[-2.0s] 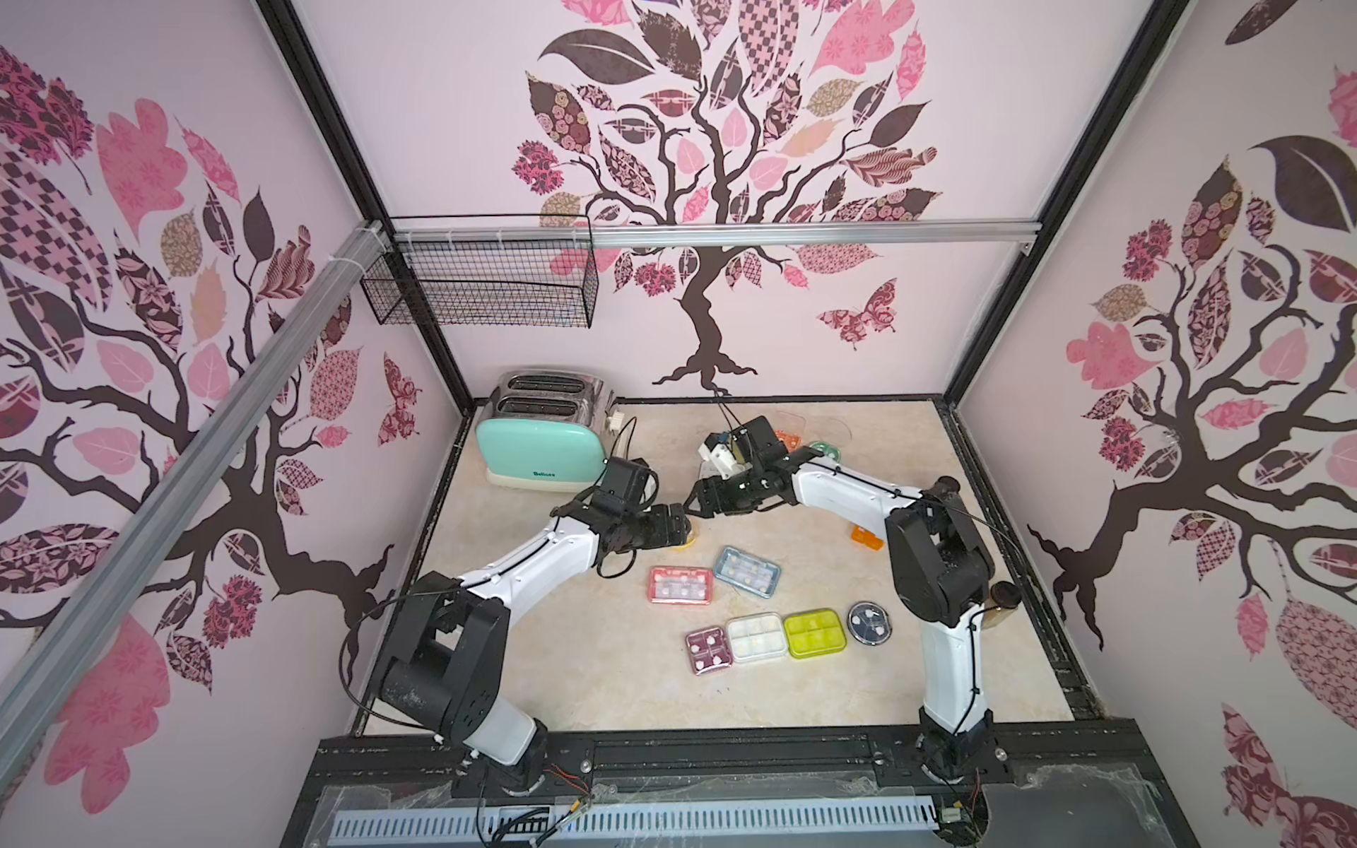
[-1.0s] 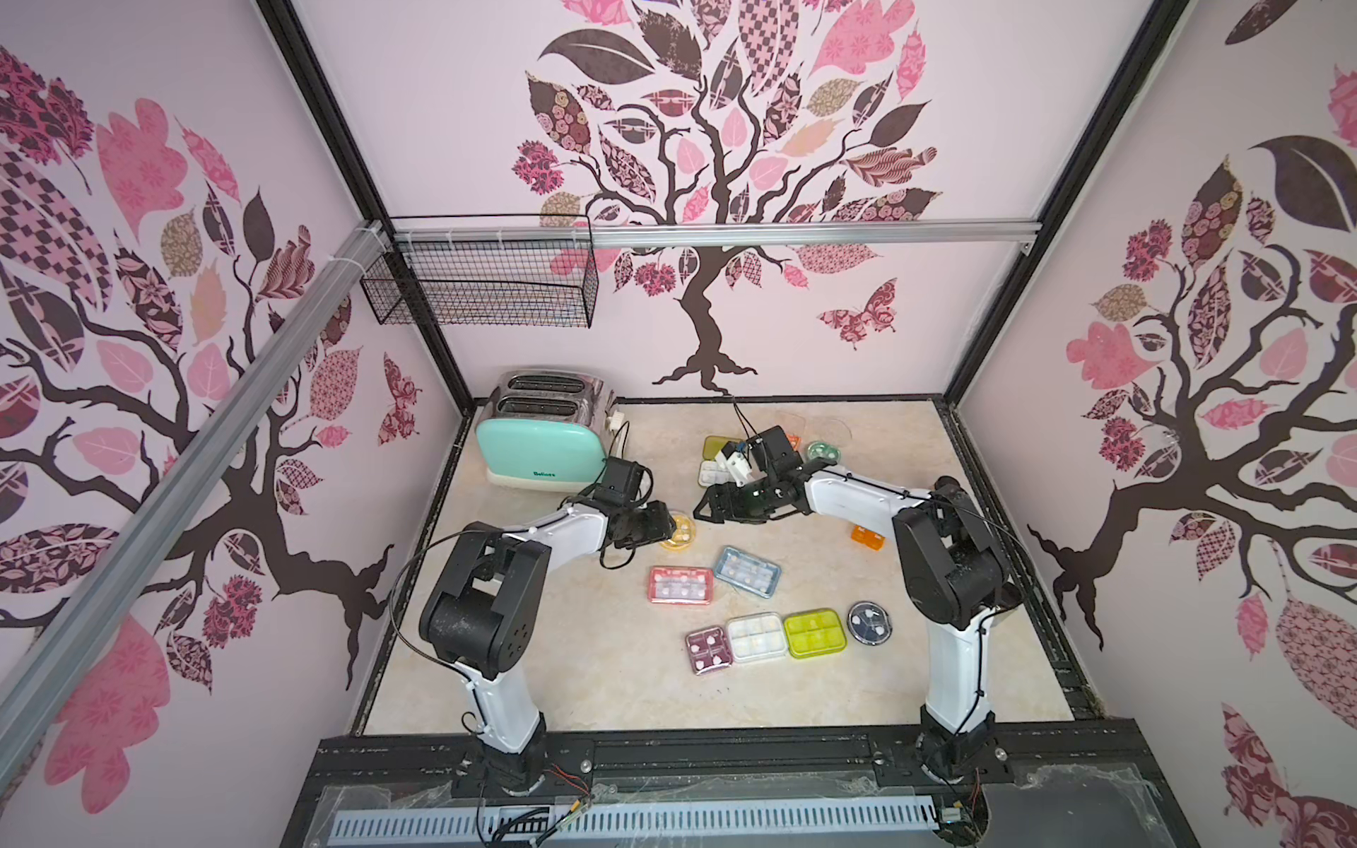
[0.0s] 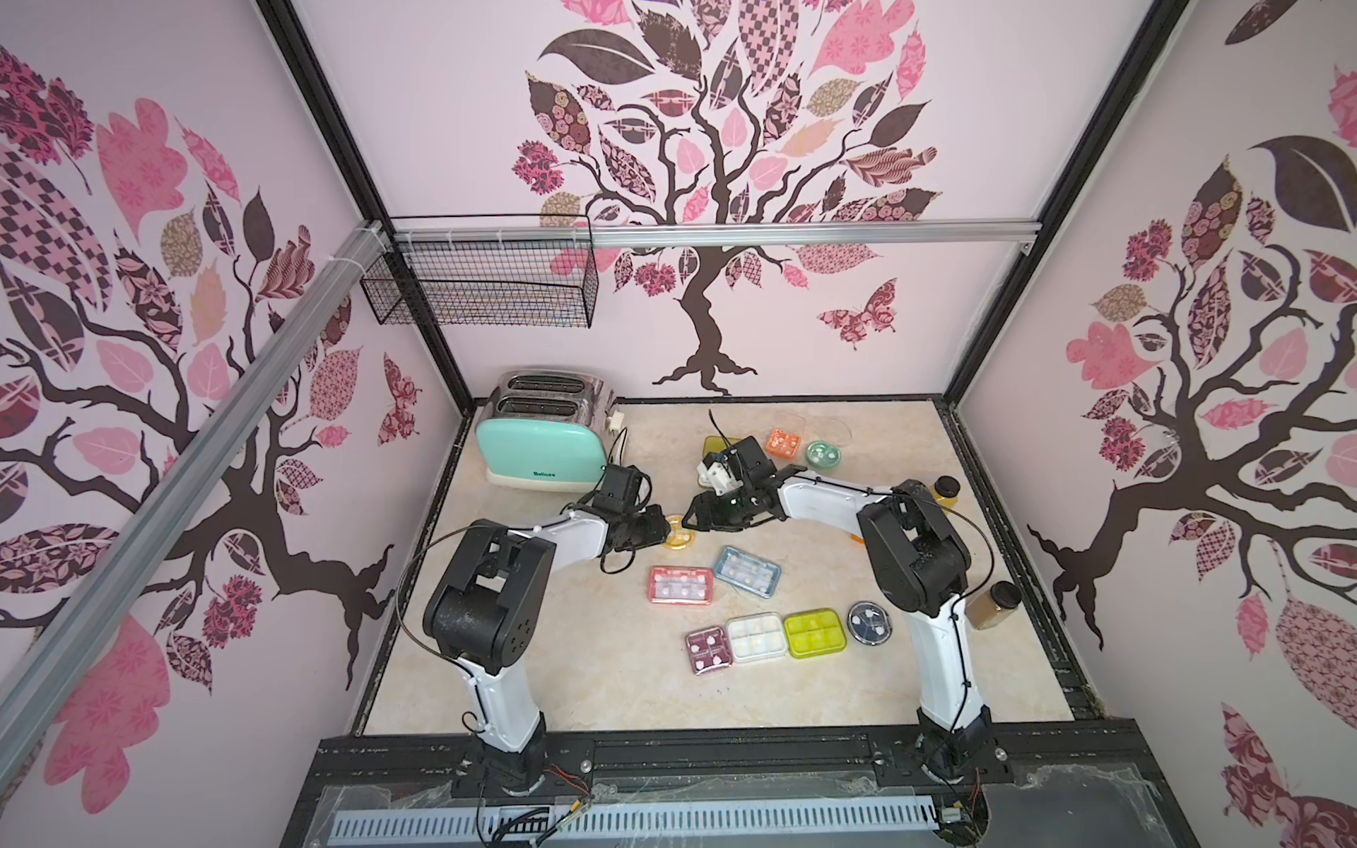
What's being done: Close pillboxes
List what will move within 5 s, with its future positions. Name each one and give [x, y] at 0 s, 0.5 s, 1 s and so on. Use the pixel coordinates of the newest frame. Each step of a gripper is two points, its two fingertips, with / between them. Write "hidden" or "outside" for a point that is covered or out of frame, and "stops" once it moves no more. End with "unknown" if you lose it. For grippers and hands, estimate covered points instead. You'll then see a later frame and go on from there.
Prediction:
small white pillbox with lime lid: [723, 462] [723, 462] [723, 462] [723, 462] [723, 462] [723, 462] [726, 461] [718, 471] [716, 491] [732, 505] [735, 503]
robot's left gripper: [655, 532]/[668, 528] [633, 548]/[652, 543] [638, 504]/[668, 501] [652, 472]/[695, 472] [663, 453]/[701, 455] [679, 465]/[700, 465] [685, 470]/[700, 470] [681, 487]/[694, 488] [685, 515]/[697, 517] [701, 519]/[712, 522] [686, 498]/[708, 505]
robot's right gripper: [682, 525]/[701, 526] [667, 536]/[685, 536] [712, 502]/[739, 504] [756, 528]/[794, 537] [773, 547]/[809, 558] [776, 546]/[806, 552] [776, 542]/[807, 547] [775, 544]/[807, 550] [775, 547]/[806, 555] [773, 548]/[804, 555] [748, 490]/[781, 491]

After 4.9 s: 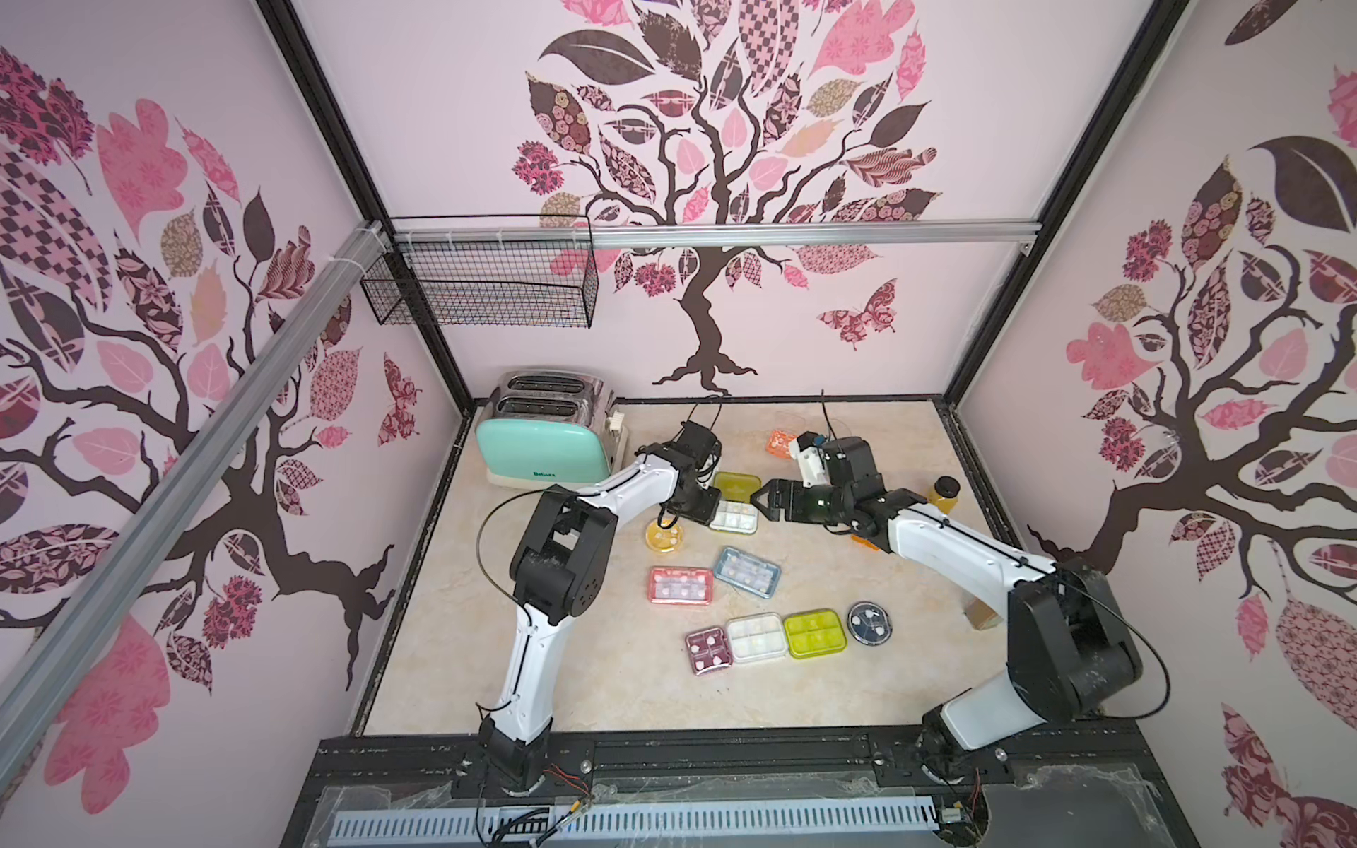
robot's left gripper: [692, 507]/[711, 513] [688, 516]/[712, 518] [698, 530]/[715, 531] [699, 531]/[715, 532] [701, 530]/[716, 531] [702, 530]/[716, 531] [704, 529]/[717, 530] [692, 541]/[712, 542] [691, 507]/[728, 511] [688, 511]/[717, 513] [690, 514]/[714, 516]
robot's right gripper: [751, 498]/[784, 501] [727, 472]/[760, 462] [734, 472]/[765, 462] [730, 482]/[759, 473] [728, 486]/[754, 479] [730, 484]/[755, 478] [732, 490]/[753, 486] [739, 494]/[767, 494] [745, 505]/[769, 513] [742, 515]/[763, 523] [743, 517]/[760, 523]

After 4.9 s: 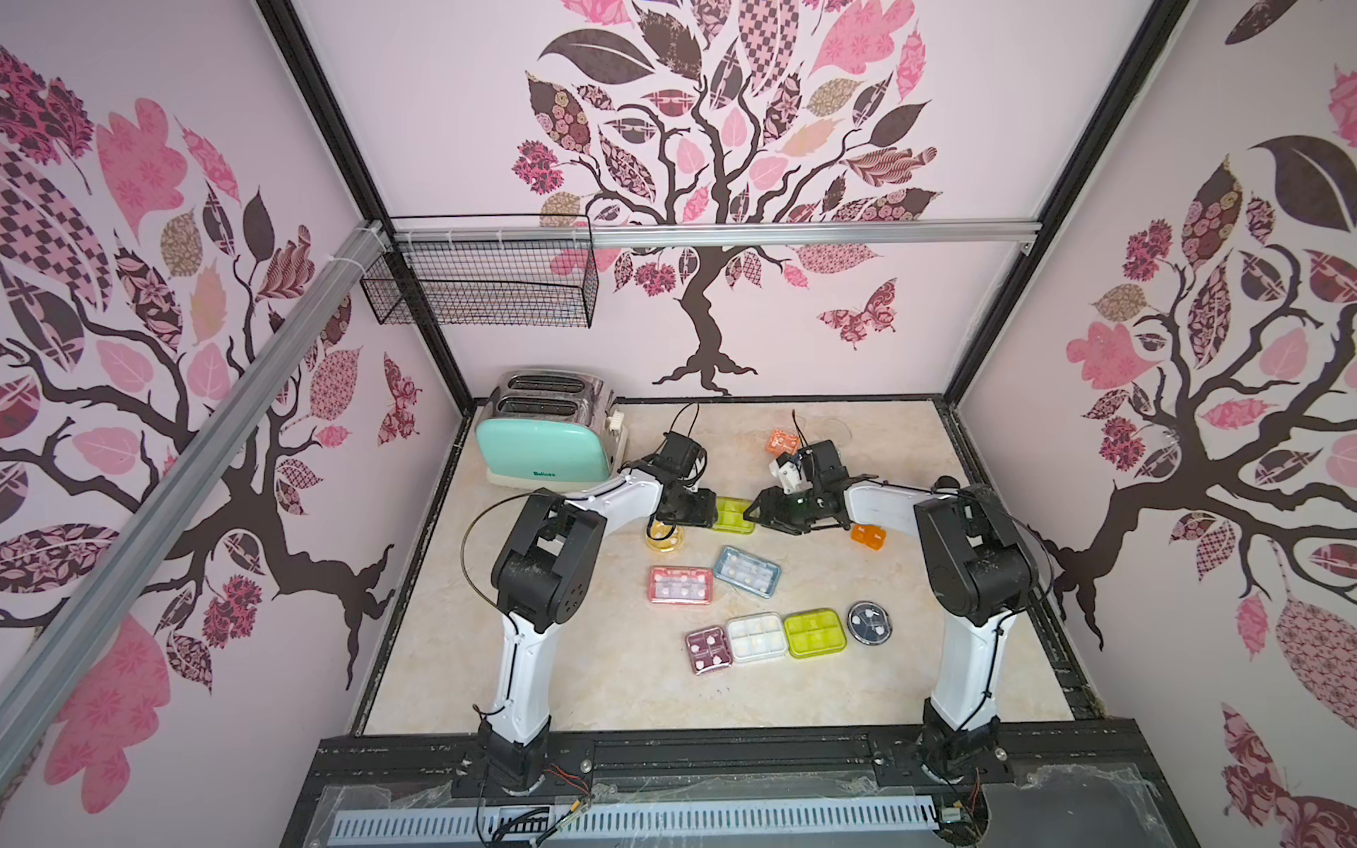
robot's left gripper: [690, 514]/[714, 516] [692, 512]/[714, 514] [697, 506]/[717, 509] [700, 506]/[720, 508] [689, 513]/[720, 515] [696, 516]/[718, 516] [680, 525]/[704, 526] [680, 527]/[708, 531] [657, 556]/[687, 558] stops
robot's right gripper: [743, 517]/[760, 523] [741, 521]/[756, 526] [742, 522]/[755, 526] [739, 521]/[755, 525] [733, 503]/[756, 508] [731, 508]/[750, 512] [721, 526]/[741, 530] [756, 481]/[781, 488] [830, 459]/[850, 473] [824, 465]/[838, 476] [825, 459]/[836, 469]

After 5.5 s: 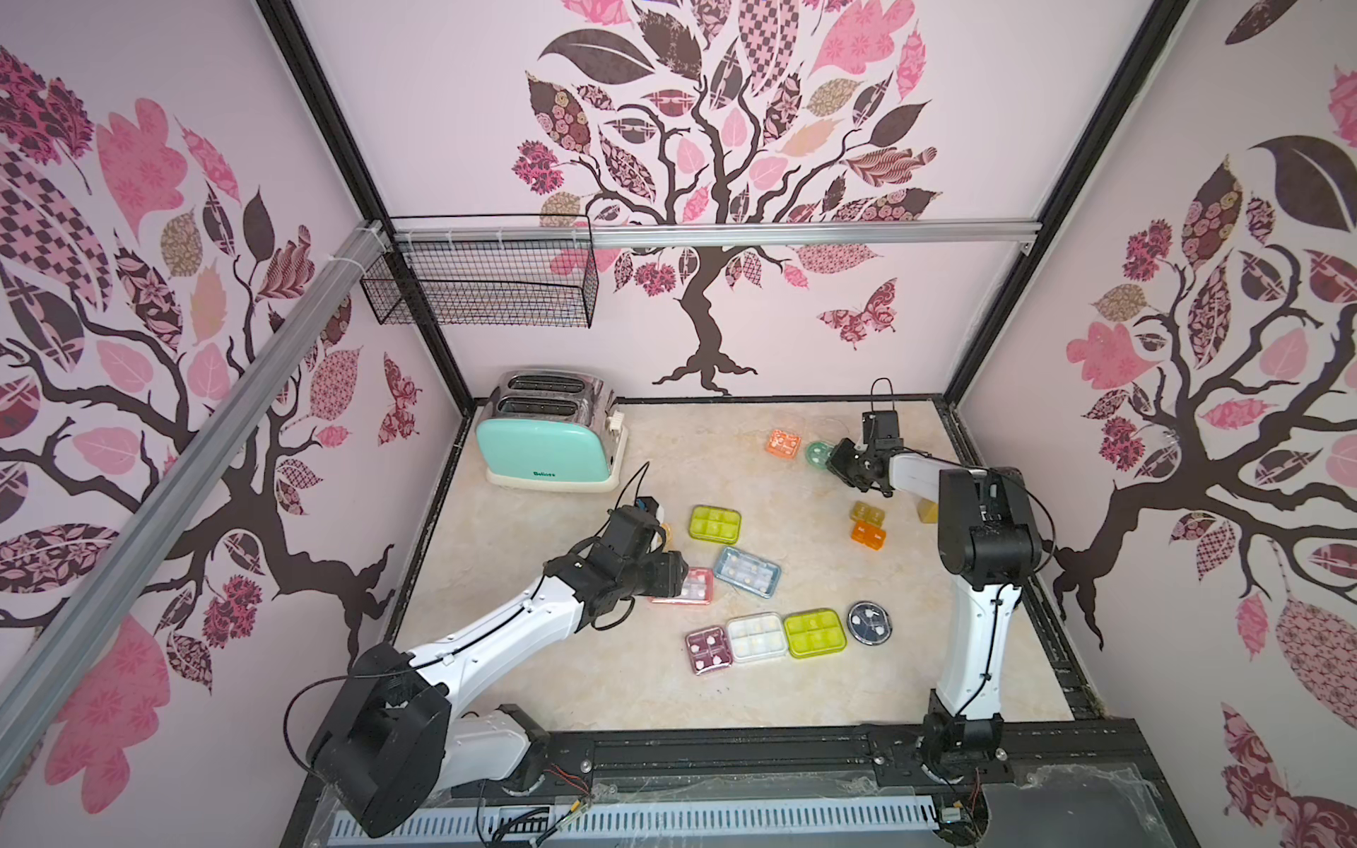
teal round pillbox: [818, 454] [818, 458] [821, 458] [818, 459] [817, 461] [818, 466] [817, 466] [813, 464] [810, 464] [807, 471] [779, 493]
robot's right gripper: [828, 461]/[835, 467] [830, 466]/[838, 471] [829, 483]/[840, 491] [827, 464]/[837, 471] [830, 466]/[836, 470] [834, 477]/[838, 479] [827, 452]/[837, 458] [821, 454]/[830, 459] [822, 464]/[828, 467] [827, 476]/[830, 477] [793, 495]/[796, 496]

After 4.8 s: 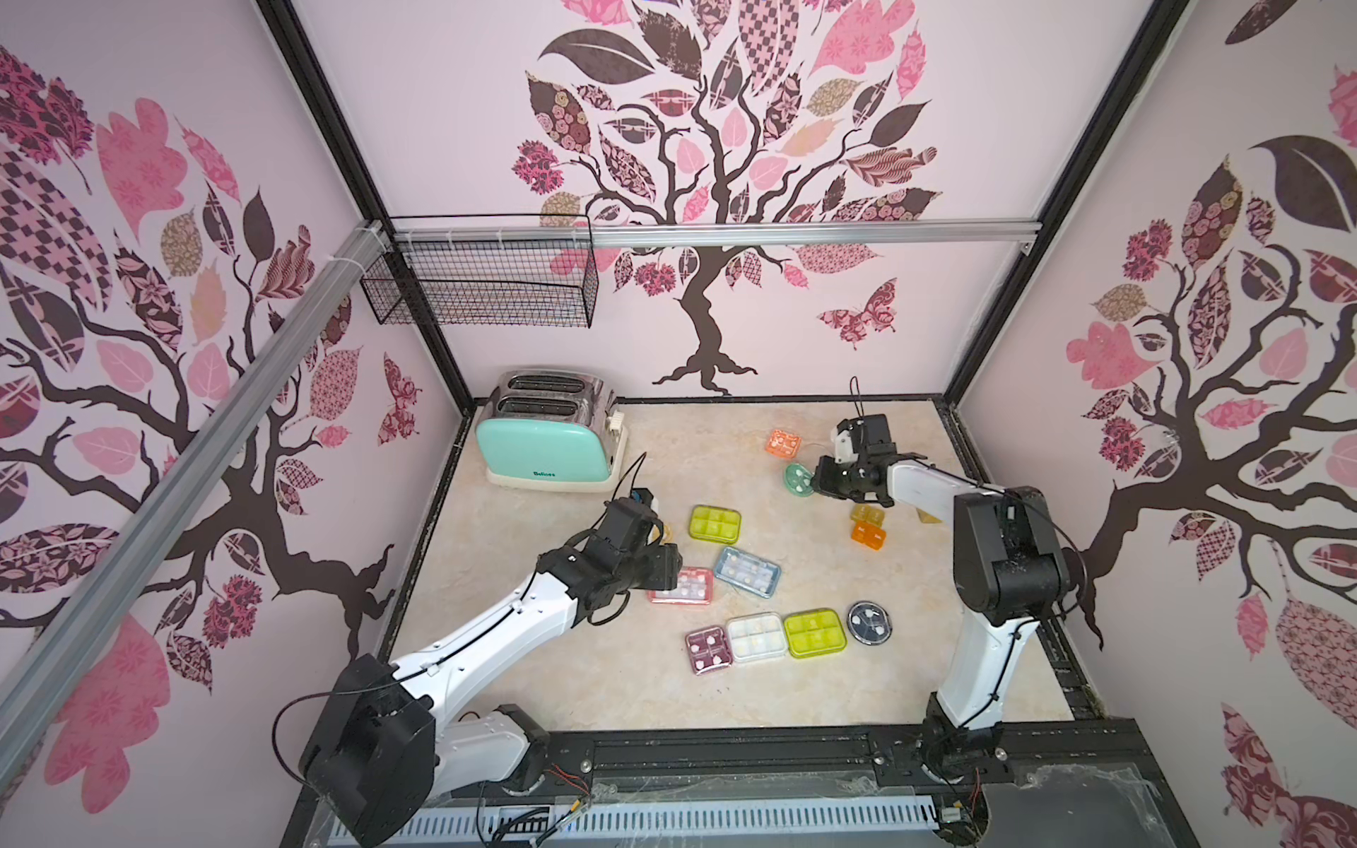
teal round pillbox: [799, 479] [740, 518] [660, 574] [638, 623] [638, 621] [642, 612] stops
robot's left gripper: [646, 559]/[680, 562] [599, 563]/[631, 555] [565, 595]/[589, 576] [586, 619]/[602, 599] [592, 636]/[611, 619] [602, 633]/[619, 618] [618, 638]/[633, 627] [627, 638]/[637, 629] [627, 633]/[637, 625] [625, 631]/[634, 624] [602, 610]/[625, 595]
robot's right gripper: [810, 482]/[813, 483] [756, 515]/[759, 515] [667, 569]/[670, 567] [652, 607]/[655, 605] [654, 608]/[656, 606] [653, 600]/[671, 589] [659, 582]/[673, 573] [634, 562]/[641, 559] [635, 573]/[638, 571] [644, 597]/[647, 595] [650, 605]/[656, 602]

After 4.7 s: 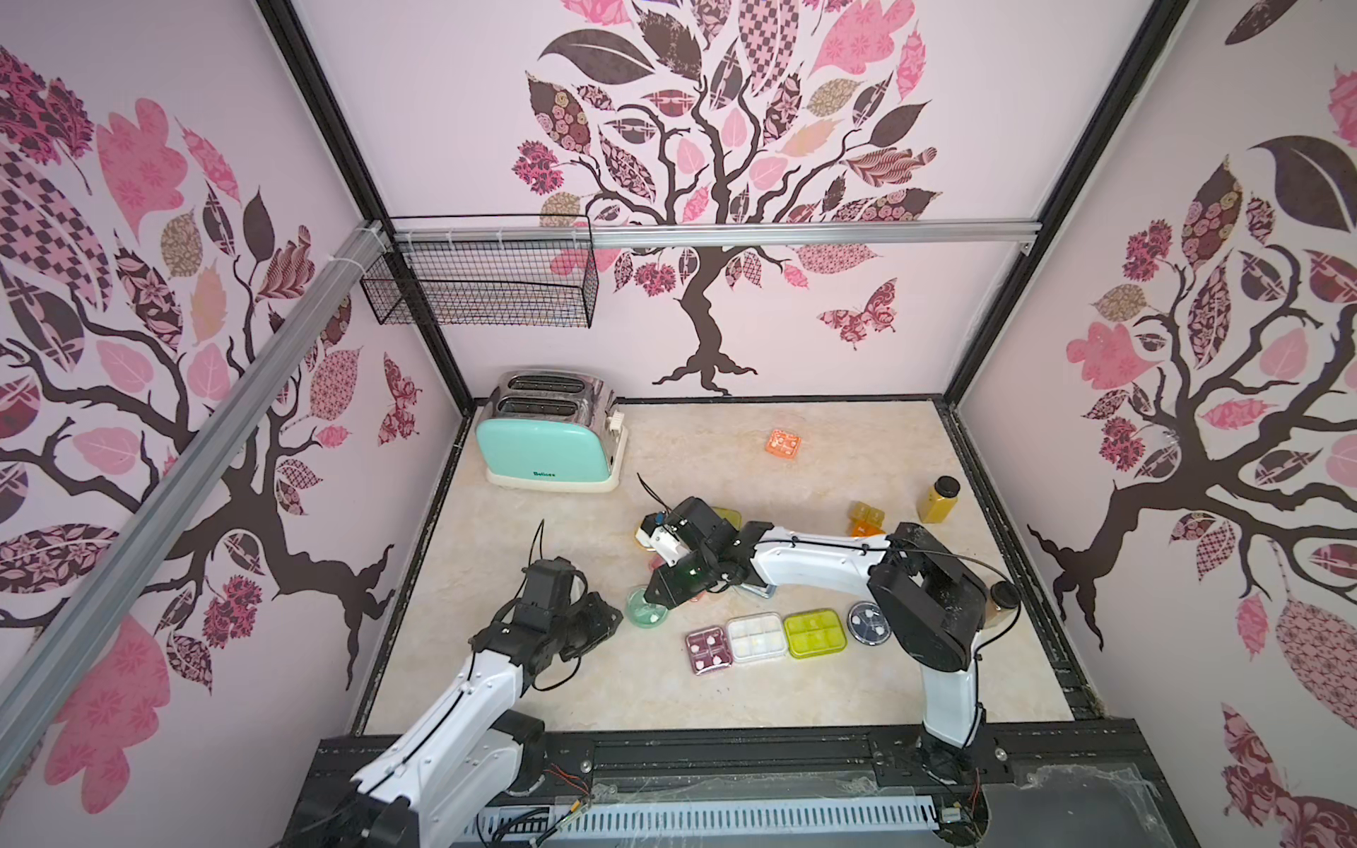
robot's left gripper: [613, 622]/[622, 616] [603, 613]/[629, 597] [607, 612]/[632, 599] [609, 617]/[632, 603] [611, 617]/[633, 605] [622, 609]/[638, 601] [626, 604]/[637, 598] [606, 609]/[631, 599] [619, 554]/[648, 544] [663, 569]/[687, 565] [674, 567]/[696, 564]
robot's right gripper: [644, 600]/[648, 598] [654, 606]/[662, 602] [654, 604]/[670, 598] [655, 609]/[672, 604] [657, 614]/[672, 610] [657, 613]/[671, 609] [658, 612]/[670, 608] [664, 577]/[684, 573] [769, 511]/[793, 520] [800, 450]/[816, 459] [796, 443]/[810, 453]

